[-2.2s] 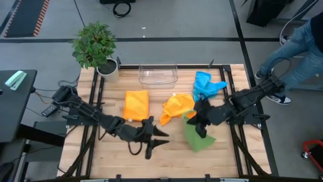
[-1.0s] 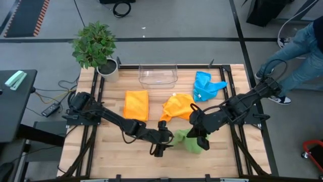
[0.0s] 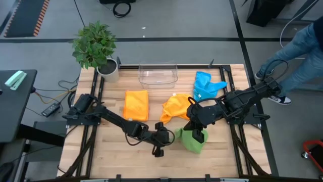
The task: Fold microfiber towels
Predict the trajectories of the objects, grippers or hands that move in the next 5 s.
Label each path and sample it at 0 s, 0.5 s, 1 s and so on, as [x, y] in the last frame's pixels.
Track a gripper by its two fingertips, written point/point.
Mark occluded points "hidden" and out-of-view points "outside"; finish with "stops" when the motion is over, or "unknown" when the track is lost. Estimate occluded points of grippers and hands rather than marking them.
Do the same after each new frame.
green microfiber towel: [191, 139] [176, 123] [165, 116] [171, 145] [172, 150] [174, 148] [174, 145] [174, 145] [174, 145] [173, 146] [173, 147]
robot's left gripper: [170, 141]/[170, 143] [162, 124]/[162, 124] [146, 118]/[146, 118] [145, 175]/[145, 175] [151, 158]/[151, 159] [151, 140]/[151, 141] [153, 134]/[153, 135] [154, 128]/[155, 134] [160, 148]/[160, 154] [156, 160]/[156, 160] [152, 164]/[152, 164]
robot's right gripper: [185, 130]/[185, 130] [194, 119]/[194, 119] [193, 117]/[193, 117] [198, 170]/[198, 170] [201, 160]/[201, 160] [195, 142]/[195, 142] [194, 132]/[194, 132] [194, 132]/[194, 132] [194, 133]/[194, 133] [189, 135]/[189, 135] [190, 127]/[190, 127]

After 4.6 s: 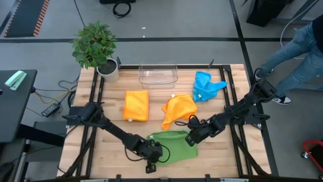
robot's left gripper: [155, 161]/[155, 161] [152, 164]/[152, 164] [151, 166]/[151, 167] [152, 166]/[152, 167] [157, 160]/[157, 160] [153, 160]/[151, 167] [150, 157]/[149, 163] [150, 159]/[150, 160] [151, 154]/[150, 164] [153, 161]/[150, 171] [153, 159]/[151, 166]
robot's right gripper: [189, 135]/[189, 135] [190, 127]/[190, 127] [187, 127]/[190, 123] [190, 154]/[190, 154] [192, 159]/[192, 158] [196, 165]/[194, 160] [195, 163]/[194, 159] [197, 159]/[196, 156] [195, 158]/[195, 156] stops

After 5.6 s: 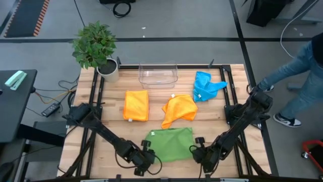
green microfiber towel: [170, 145] [173, 144] [176, 142] [178, 141] [179, 140] [180, 139] [181, 143] [179, 148] [178, 152] stops
robot's left gripper: [150, 159]/[150, 160] [157, 149]/[157, 150] [161, 145]/[161, 146] [162, 142]/[162, 143] [161, 142]/[161, 142] [162, 136]/[162, 137] [160, 141]/[160, 141] [160, 149]/[160, 149] [163, 135]/[163, 135] stops
robot's right gripper: [195, 158]/[195, 156] [198, 162]/[196, 158] [190, 160]/[189, 153] [190, 159]/[190, 153] [191, 154]/[191, 151] [200, 155]/[200, 155] [207, 147]/[207, 147] [201, 162]/[201, 162] [200, 143]/[199, 138] [198, 139]/[200, 137] [199, 142]/[199, 142]

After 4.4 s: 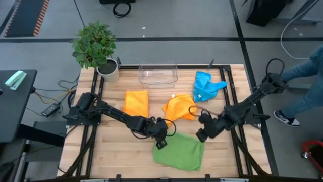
green microfiber towel: [179, 151] [178, 152] [178, 151] [177, 151] [177, 151] [177, 150] [176, 149] [176, 149] [176, 148] [177, 146] [181, 144]
robot's left gripper: [163, 134]/[163, 134] [163, 134]/[163, 134] [161, 133]/[161, 134] [161, 133]/[161, 133] [160, 133]/[161, 133] [160, 132]/[160, 133] [160, 132]/[160, 132] [159, 132]/[159, 132] [159, 132]/[159, 132] [160, 126]/[161, 129] [150, 137]/[151, 145]
robot's right gripper: [197, 135]/[201, 133] [199, 142]/[199, 142] [204, 145]/[204, 145] [202, 139]/[202, 139] [201, 140]/[201, 140] [208, 137]/[208, 137] [200, 136]/[200, 136] [205, 138]/[205, 138] [198, 139]/[198, 139] [196, 135]/[196, 135] [196, 149]/[196, 149]

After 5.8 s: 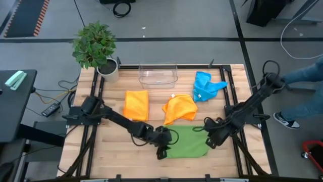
green microfiber towel: [187, 142] [183, 142] [182, 137] [182, 139] stops
robot's left gripper: [169, 143]/[170, 148] [163, 151]/[163, 154] [158, 144]/[158, 145] [168, 145]/[168, 146] [159, 146]/[159, 147] [158, 142]/[158, 145] [153, 149]/[154, 157] [155, 156]/[158, 159] [157, 150]/[160, 152] [157, 149]/[160, 152] [160, 149]/[162, 152]
robot's right gripper: [208, 135]/[208, 135] [202, 154]/[202, 154] [208, 150]/[208, 150] [208, 153]/[208, 153] [206, 153]/[206, 153] [197, 149]/[197, 149] stops

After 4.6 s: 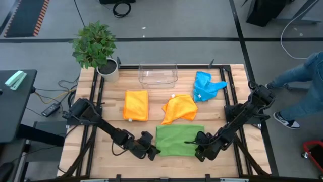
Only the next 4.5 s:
robot's left gripper: [158, 148]/[160, 151] [160, 149]/[161, 152] [159, 151]/[159, 152] [157, 149]/[157, 149] [152, 151]/[155, 154] [146, 140]/[149, 144] [155, 131]/[154, 135] [156, 127]/[155, 130] [155, 130]/[153, 133] [155, 128]/[154, 130]

